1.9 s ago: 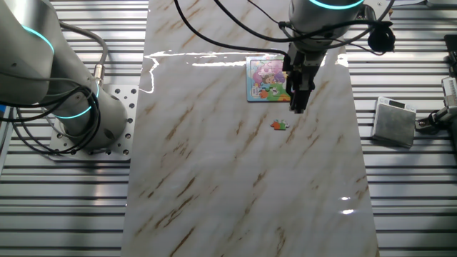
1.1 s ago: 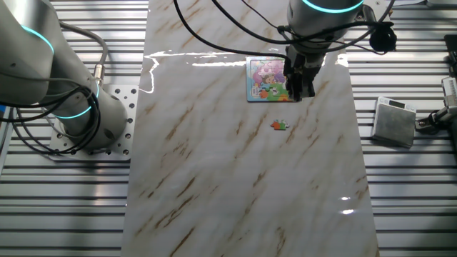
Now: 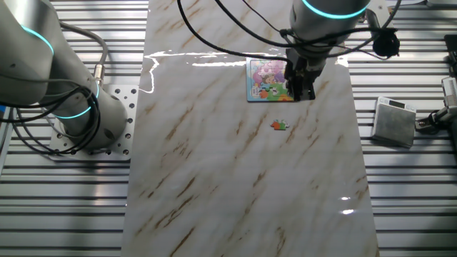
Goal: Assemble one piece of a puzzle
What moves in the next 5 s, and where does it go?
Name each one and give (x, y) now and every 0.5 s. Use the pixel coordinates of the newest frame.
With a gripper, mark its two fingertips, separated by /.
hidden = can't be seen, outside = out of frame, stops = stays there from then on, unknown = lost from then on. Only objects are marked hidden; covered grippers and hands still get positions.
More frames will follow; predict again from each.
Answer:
gripper: (291, 93)/(291, 93) (295, 97)/(295, 97) (297, 104)/(297, 104) (298, 109)/(298, 109) (300, 112)/(300, 112) (300, 113)/(300, 113) (299, 113)/(299, 113) (300, 113)/(300, 113) (299, 113)/(299, 113) (299, 112)/(299, 112) (295, 114)/(295, 114)

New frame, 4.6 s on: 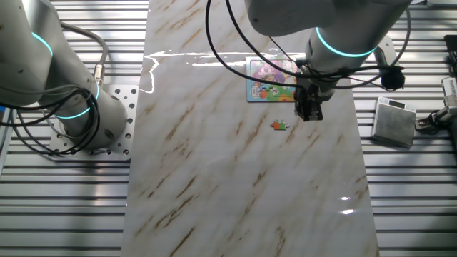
gripper: (299, 112)/(299, 112) (295, 114)/(295, 114) (294, 115)/(294, 115) (293, 118)/(293, 118) (292, 120)/(292, 120) (291, 121)/(291, 121) (290, 121)/(290, 121) (290, 120)/(290, 120) (290, 118)/(290, 123) stops

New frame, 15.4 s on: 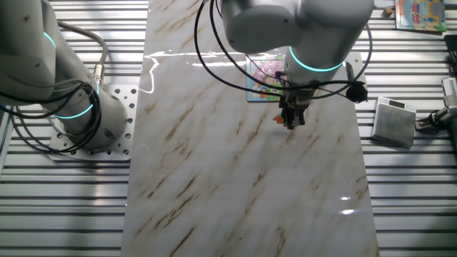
orange and green puzzle piece: (283, 119) (283, 119) (283, 117) (286, 105) (286, 98) (284, 95) (282, 94) (282, 94) (280, 93) (275, 92) (273, 91)
gripper: (287, 114)/(287, 122) (286, 114)/(287, 122) (286, 113)/(288, 122) (290, 101)/(291, 109) (288, 93)/(290, 101) (284, 90)/(285, 98) (284, 90)/(285, 98) (283, 90)/(285, 98) (282, 88)/(283, 96) (278, 87)/(279, 95) (275, 87)/(276, 95)

